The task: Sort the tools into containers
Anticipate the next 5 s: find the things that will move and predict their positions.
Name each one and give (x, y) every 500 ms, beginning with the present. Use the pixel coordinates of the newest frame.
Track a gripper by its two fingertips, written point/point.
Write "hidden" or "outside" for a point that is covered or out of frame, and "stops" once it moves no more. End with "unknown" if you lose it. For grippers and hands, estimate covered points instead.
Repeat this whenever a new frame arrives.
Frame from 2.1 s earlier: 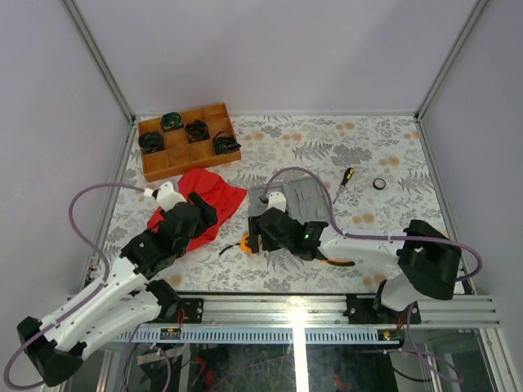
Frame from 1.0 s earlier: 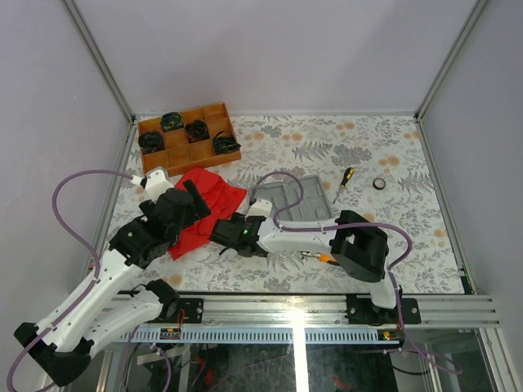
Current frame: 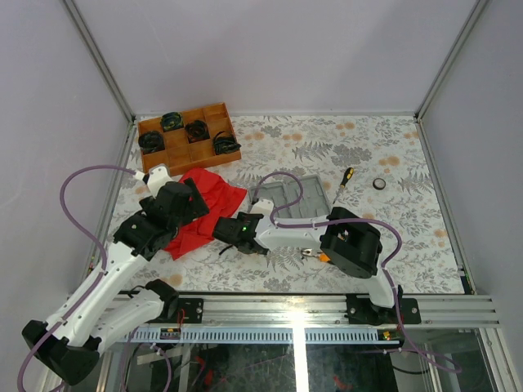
orange tape measure: hidden (250, 244) (267, 245) (278, 232) hidden hidden (263, 198) stops
robot's left gripper: (172, 215)/(201, 202) (173, 215)/(202, 202) (175, 216)/(205, 204) (176, 216)/(205, 204) (175, 216)/(205, 204) (175, 216)/(205, 204) (177, 216)/(206, 205) (194, 232)/(220, 221) (199, 234)/(225, 221) (200, 234)/(226, 221) (203, 235)/(229, 223)
robot's right gripper: (243, 237)/(261, 242) (244, 241)/(262, 243) (260, 241)/(278, 237) (272, 232)/(286, 220) (264, 216)/(276, 203) (262, 206)/(276, 196) (258, 197)/(274, 190) (256, 194)/(271, 189) (253, 193)/(268, 188) stops

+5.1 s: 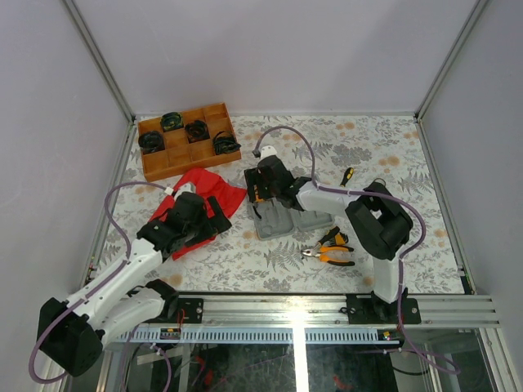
grey plastic tool case: (291, 207) (291, 207) (291, 207) (291, 207) (289, 211) (287, 216) stops
robot's left gripper: (205, 235)/(230, 223) (215, 230)/(237, 220) (240, 232)/(259, 226) (251, 232)/(261, 229) (255, 233)/(257, 233) (251, 240)/(253, 240) (245, 242)/(252, 241) stops
robot's right gripper: (249, 191)/(267, 185) (256, 191)/(270, 186) (276, 191)/(289, 187) (282, 190)/(294, 187) (285, 195)/(299, 190) (275, 202)/(286, 193) (264, 206)/(270, 199) (258, 205)/(263, 198) (257, 209)/(261, 201) (256, 208)/(259, 199) (255, 207)/(261, 195)

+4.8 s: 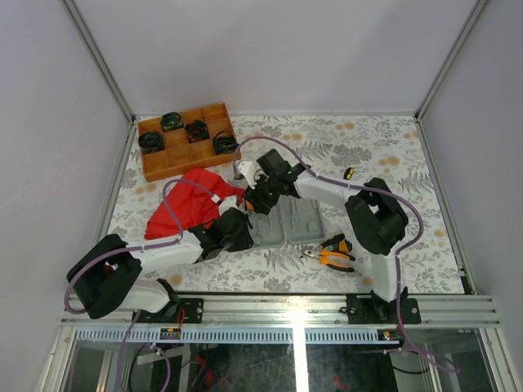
robot's right gripper: (256, 211)/(261, 199) (252, 199)/(257, 193) (252, 201)/(258, 196) (252, 201)/(257, 197) (252, 203)/(254, 201) (252, 203)/(253, 202) (252, 198)/(258, 193) (260, 202)/(264, 192) (258, 209)/(260, 199) stops

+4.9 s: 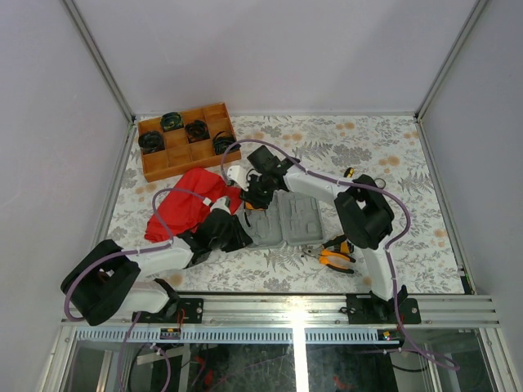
robot's left gripper: (247, 241)/(252, 239) (248, 240)/(253, 239) (248, 240)/(252, 238) (247, 239)/(252, 237) (243, 239)/(249, 237) (239, 237)/(243, 236) (230, 238)/(237, 237) (228, 225)/(240, 222) (222, 211)/(244, 208) (214, 194)/(243, 190) (208, 193)/(238, 189)
robot's right gripper: (255, 208)/(256, 199) (254, 207)/(255, 200) (254, 208)/(254, 203) (252, 210)/(254, 201) (271, 190)/(282, 182) (312, 217)/(327, 213) (326, 219)/(343, 217) (340, 203)/(359, 206) (345, 202)/(363, 207) (342, 209)/(360, 213) (342, 211)/(361, 217)

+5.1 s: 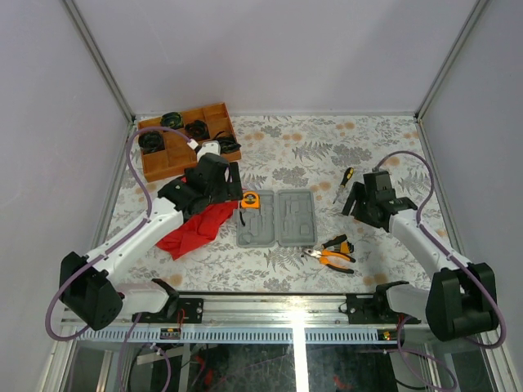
robot's left gripper: (207, 193)/(237, 189) (205, 193)/(235, 190) (205, 194)/(235, 191) (205, 194)/(235, 192) (206, 196)/(236, 193) (205, 195)/(235, 193) (203, 196)/(233, 191) (204, 219)/(230, 209) (219, 237)/(243, 229) (244, 242)/(265, 239) (243, 241)/(267, 238)
robot's right gripper: (345, 211)/(364, 219) (345, 202)/(363, 210) (338, 179)/(356, 185) (364, 172)/(376, 178) (372, 179)/(380, 182) (376, 182)/(377, 182) (350, 165)/(351, 165) (289, 200)/(290, 200) (281, 228)/(282, 228) (297, 230)/(297, 230) (300, 230)/(301, 230)

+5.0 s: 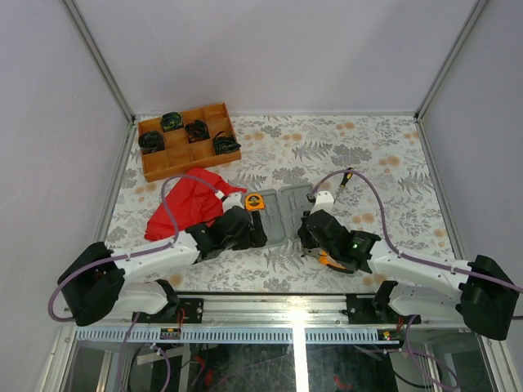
robot's left gripper: (241, 239)/(265, 236) (218, 232)/(242, 224) (217, 229)/(241, 221) (216, 230)/(241, 222) (217, 231)/(241, 223) (223, 234)/(244, 229) (239, 239)/(256, 237) (243, 238)/(254, 236) (245, 238)/(253, 237) (247, 238)/(254, 237) (251, 237)/(252, 237)
robot's right gripper: (299, 231)/(300, 231) (269, 227)/(270, 227) (252, 239)/(252, 239) (251, 241)/(251, 240) (250, 241)/(254, 239) (263, 231)/(265, 230) (272, 234)/(275, 233) (270, 234)/(272, 233) (266, 235)/(268, 235) (265, 239)/(266, 238) (264, 240)/(265, 240)

